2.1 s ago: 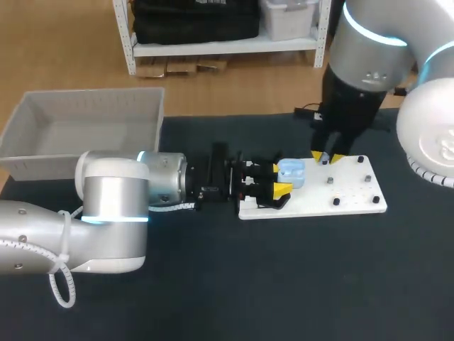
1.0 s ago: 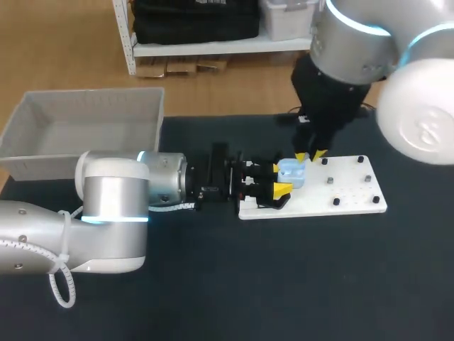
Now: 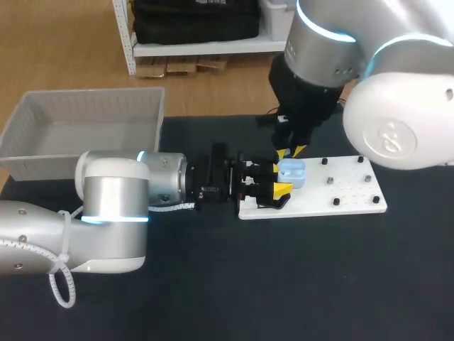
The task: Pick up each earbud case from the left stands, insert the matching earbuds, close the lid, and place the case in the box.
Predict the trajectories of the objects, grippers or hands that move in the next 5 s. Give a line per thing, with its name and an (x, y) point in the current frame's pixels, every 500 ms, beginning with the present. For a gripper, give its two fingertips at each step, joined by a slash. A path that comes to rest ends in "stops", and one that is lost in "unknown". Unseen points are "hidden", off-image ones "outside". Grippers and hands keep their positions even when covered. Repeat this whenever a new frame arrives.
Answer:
light blue earbud: (287, 153) (287, 156) (287, 159) (287, 161) (288, 163) (289, 166) stops
robot's right gripper: (283, 156)/(292, 154) (283, 159)/(291, 157) (280, 158)/(288, 156) (283, 161)/(291, 159) (284, 164)/(292, 162) (285, 166)/(293, 164) (285, 167)/(293, 165) (285, 168)/(293, 167) stops

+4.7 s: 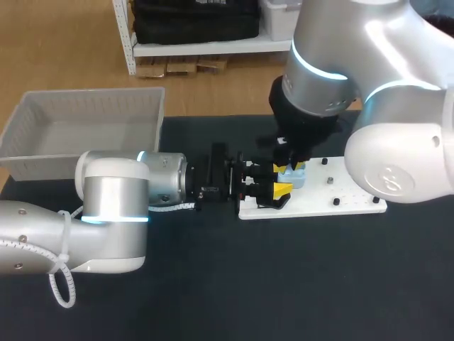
light blue earbud case: (291, 174) (291, 174) (291, 174) (291, 174) (291, 174) (291, 174) (291, 174) (291, 174) (292, 174) (287, 170) (254, 136)
robot's left gripper: (291, 176)/(291, 185) (291, 176)/(291, 186) (291, 176)/(291, 186) (291, 176)/(291, 186) (291, 176)/(291, 186) (291, 176)/(291, 186) (291, 176)/(291, 186) (291, 176)/(291, 186) (291, 176)/(291, 186) (291, 176)/(291, 186) (258, 138)/(259, 147)
robot's right gripper: (285, 170)/(293, 168) (285, 171)/(293, 169) (285, 171)/(293, 170) (286, 174)/(293, 172) (285, 174)/(293, 173) (281, 172)/(296, 168) (288, 144)/(319, 148) (294, 152)/(330, 157) (300, 163)/(334, 168) (300, 148)/(334, 155) (315, 142)/(355, 157)

